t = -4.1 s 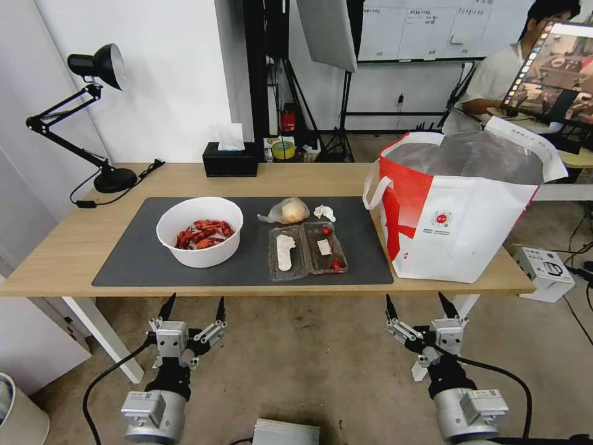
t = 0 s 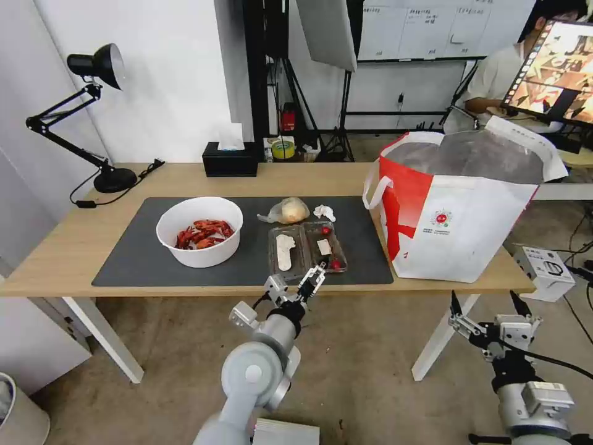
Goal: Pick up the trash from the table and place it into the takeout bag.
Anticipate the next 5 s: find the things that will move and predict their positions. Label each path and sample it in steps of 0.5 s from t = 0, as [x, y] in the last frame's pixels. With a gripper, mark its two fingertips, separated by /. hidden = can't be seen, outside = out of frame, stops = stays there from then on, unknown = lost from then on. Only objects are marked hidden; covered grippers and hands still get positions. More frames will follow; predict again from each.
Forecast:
clear plastic clamshell box: [308, 250] [308, 250] [307, 249] [306, 247] [310, 245] [318, 244] stops
robot's left gripper: [310, 285]/[328, 259] [305, 280]/[323, 256] [298, 277]/[316, 254] [290, 270]/[309, 247] [281, 255]/[304, 236] [296, 238]/[324, 228] [305, 234]/[334, 238] [297, 238]/[308, 244] [298, 242]/[298, 242] [303, 243]/[303, 243] [310, 247]/[311, 247]
robot's right gripper: [512, 295]/[454, 294] [513, 297]/[455, 296] [512, 299]/[455, 297] [509, 302]/[452, 299] [506, 303]/[451, 301] [500, 309]/[447, 307] [473, 292]/[426, 292] [433, 267]/[397, 262] [402, 260]/[373, 249] [370, 241]/[345, 228] [350, 241]/[327, 226]

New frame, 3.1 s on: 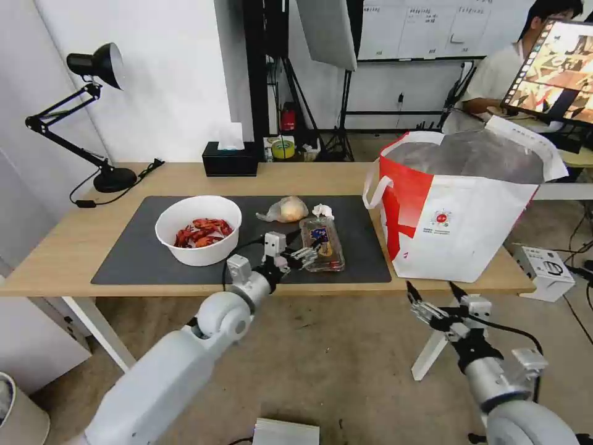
robot's left gripper: [302, 232]/[328, 237] [298, 240]/[306, 245] [299, 244]/[299, 244] [305, 243]/[305, 243] [313, 247]/[313, 247] [324, 251]/[324, 251] [324, 260]/[324, 260] [324, 261]/[324, 262] [323, 262]/[323, 262] [320, 256]/[322, 257] [271, 242]/[295, 252]
robot's right gripper: [459, 288]/[415, 287] [428, 265]/[393, 259] [395, 259]/[366, 248] [366, 240]/[341, 226] [348, 242]/[324, 227] [344, 245]/[321, 229] [341, 244]/[318, 229] [337, 247]/[315, 233] [328, 245]/[319, 239] [326, 242]/[326, 242] [331, 244]/[331, 244]

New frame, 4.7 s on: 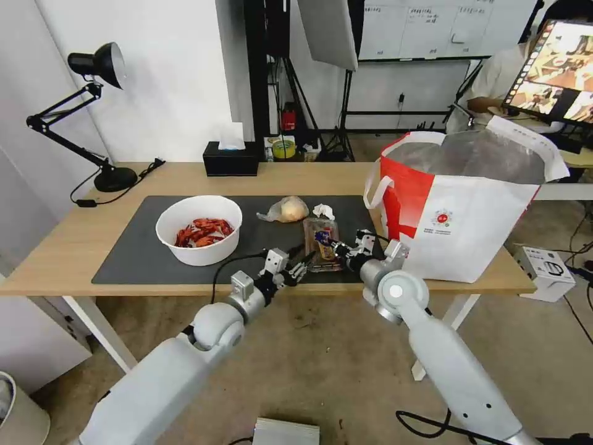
clear plastic clamshell box: [323, 246] [325, 247] [333, 245] [352, 233] [392, 189] [438, 137] [491, 105] [489, 131] [488, 146] hidden hidden
robot's left gripper: [310, 248]/[319, 253] [249, 242]/[282, 253] [225, 257]/[261, 265] [210, 262]/[247, 267] [191, 266]/[230, 270] [168, 265]/[209, 266] [156, 269]/[199, 268] [142, 266]/[187, 264] [140, 267]/[186, 264] [135, 269]/[181, 265] [133, 268]/[179, 264]
robot's right gripper: [329, 243]/[329, 243] [331, 243]/[331, 243] [336, 235]/[336, 235] [357, 223]/[357, 223] [397, 180]/[397, 180] [443, 124]/[443, 124] [513, 87]/[514, 87] [505, 116]/[505, 115] [492, 143]/[492, 143] [497, 153]/[494, 129] [491, 141]/[469, 112]

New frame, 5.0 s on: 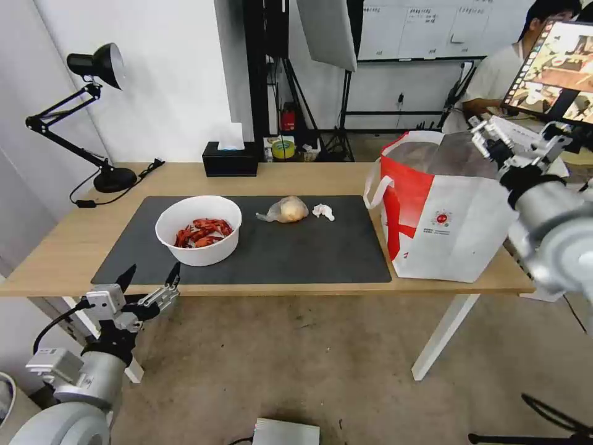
robot's left gripper: [133, 268]/[179, 264] [133, 269]/[179, 265] [142, 283]/[187, 279] [164, 295]/[210, 296] [169, 297]/[215, 299] [167, 298]/[213, 299] [168, 301]/[214, 302] [178, 297]/[224, 299] [180, 295]/[226, 297] [183, 298]/[227, 299] [183, 301]/[227, 302]
robot's right gripper: [491, 141]/[469, 112] [462, 169]/[421, 166] [454, 238]/[410, 236] [437, 279]/[392, 278] [428, 285]/[381, 286] [407, 283]/[363, 286] [377, 248]/[340, 254] [347, 218]/[314, 225] [347, 193]/[313, 197] [348, 198]/[317, 200] [345, 205]/[315, 207]

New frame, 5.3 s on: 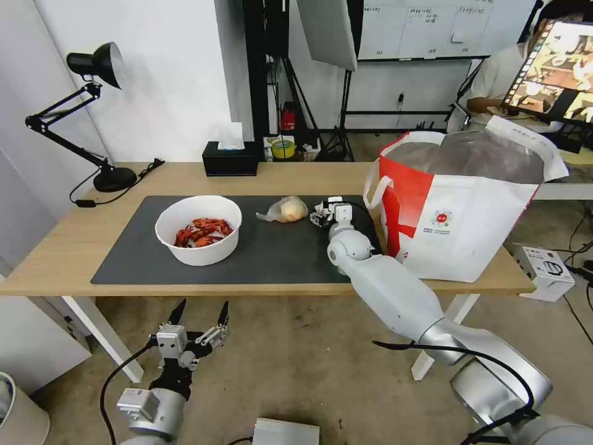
crumpled white tissue: [323, 210] [324, 206] [325, 203] [323, 207] [363, 186] [419, 156] [470, 121] [486, 105] [458, 144] hidden hidden
robot's right gripper: [342, 208]/[316, 210] [332, 209]/[322, 209] [328, 208]/[328, 208] [323, 210]/[323, 211] [341, 231]/[341, 232] [387, 215]/[387, 215] [479, 123]/[479, 123] [485, 110]/[485, 110] [468, 152]/[459, 150] [486, 156]/[454, 149] [472, 116]/[429, 117]

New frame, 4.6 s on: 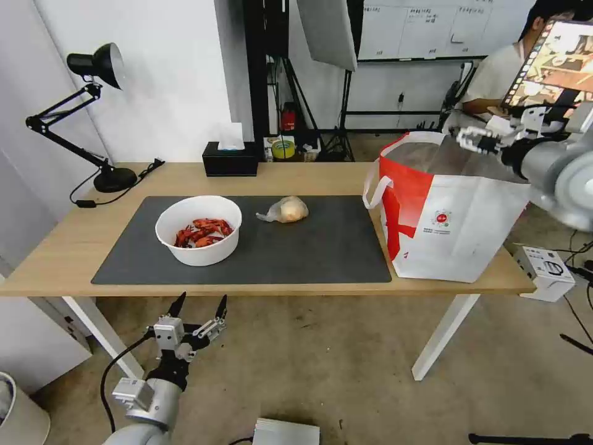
robot's left gripper: [184, 295]/[227, 297] [170, 297]/[214, 297] [153, 296]/[197, 294] [166, 304]/[208, 304] [168, 307]/[211, 308] [168, 306]/[211, 306] [172, 304]/[214, 304] [167, 304]/[210, 304] [174, 302]/[216, 303] [168, 302]/[210, 303] [166, 301]/[208, 301]
robot's right gripper: [489, 143]/[452, 135] [459, 119]/[416, 123] [421, 166]/[378, 179] [398, 253]/[357, 264] [387, 293]/[344, 301] [427, 287]/[381, 289] [449, 283]/[402, 283] [430, 278]/[385, 279] [404, 227]/[364, 233] [358, 201]/[324, 208] [330, 176]/[297, 182]

